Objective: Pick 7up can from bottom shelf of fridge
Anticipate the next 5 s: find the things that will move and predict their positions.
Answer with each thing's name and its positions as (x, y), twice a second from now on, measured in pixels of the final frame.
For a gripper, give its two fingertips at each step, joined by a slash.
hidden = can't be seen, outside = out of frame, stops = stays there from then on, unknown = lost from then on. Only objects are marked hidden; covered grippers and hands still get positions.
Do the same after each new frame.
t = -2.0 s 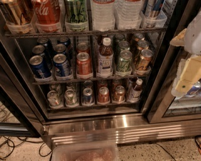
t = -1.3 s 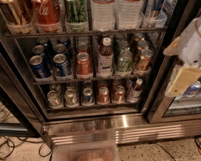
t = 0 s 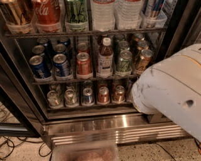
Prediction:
robot gripper: (136, 96)/(135, 104) (134, 100)/(133, 106) (129, 107)/(128, 110) (122, 105)/(121, 108) (111, 93)/(110, 96) (104, 94)/(102, 97) (101, 94)/(100, 97) (92, 104)/(91, 106) (87, 113)/(86, 115) (86, 114)/(85, 115) (86, 115)/(85, 117)

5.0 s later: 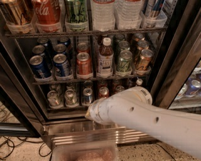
robot gripper: (86, 115)/(85, 117) (89, 122)/(89, 124) (93, 123)/(93, 126) (98, 121)/(97, 123) (103, 115)/(102, 118) (103, 114)/(102, 116) (107, 108)/(106, 109) (110, 98)/(108, 99) (116, 99)/(114, 100) (99, 114)/(96, 115) (100, 111)/(97, 112)

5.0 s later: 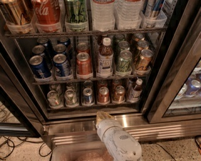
robot gripper: (100, 111)/(97, 112) (96, 111)/(93, 112) (88, 110)/(85, 111) (87, 108)/(84, 109) (85, 107)/(82, 108) (84, 105)/(81, 106) (83, 104)/(79, 105) (79, 105)/(75, 106) (75, 106)/(72, 107) (73, 105)/(70, 106) (71, 105)/(68, 106)

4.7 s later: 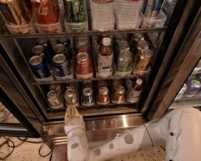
robot gripper: (72, 105)/(69, 106) (71, 106)/(68, 106) (71, 105)/(68, 106) (72, 105)/(68, 106) (73, 105)/(69, 106) (74, 104)/(69, 105) (75, 103)/(68, 105) (75, 102)/(67, 104) (76, 101)/(66, 104) (76, 100)/(64, 104) (77, 98)/(62, 103)

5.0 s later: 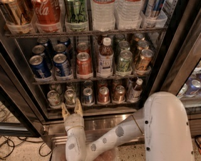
robot gripper: (77, 98)/(62, 103) (78, 98)/(63, 103) (78, 97)/(63, 102) (79, 96)/(62, 101) (80, 95)/(62, 101) (80, 94)/(62, 100) (79, 93)/(62, 99) (79, 92)/(61, 99) (78, 92)/(61, 98) (77, 92)/(62, 98) (77, 92)/(62, 97)

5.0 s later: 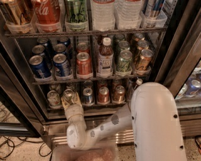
silver-green 7up can: (70, 97) (70, 96) (67, 94) (64, 92) (63, 93) (63, 93) (65, 95) (66, 98) (67, 102) (70, 105) (74, 107)
silver-green 7up can: (72, 88) (72, 88) (72, 93) (71, 96) stops
robot gripper: (77, 92)/(62, 97) (76, 92)/(61, 96) (73, 88)/(59, 95) (71, 87)/(56, 94) (71, 88)/(54, 96) (71, 88)/(54, 96) (73, 91)/(55, 97) (75, 95)/(56, 99) (76, 101)/(56, 102) (79, 104)/(60, 104) (83, 108)/(64, 106)

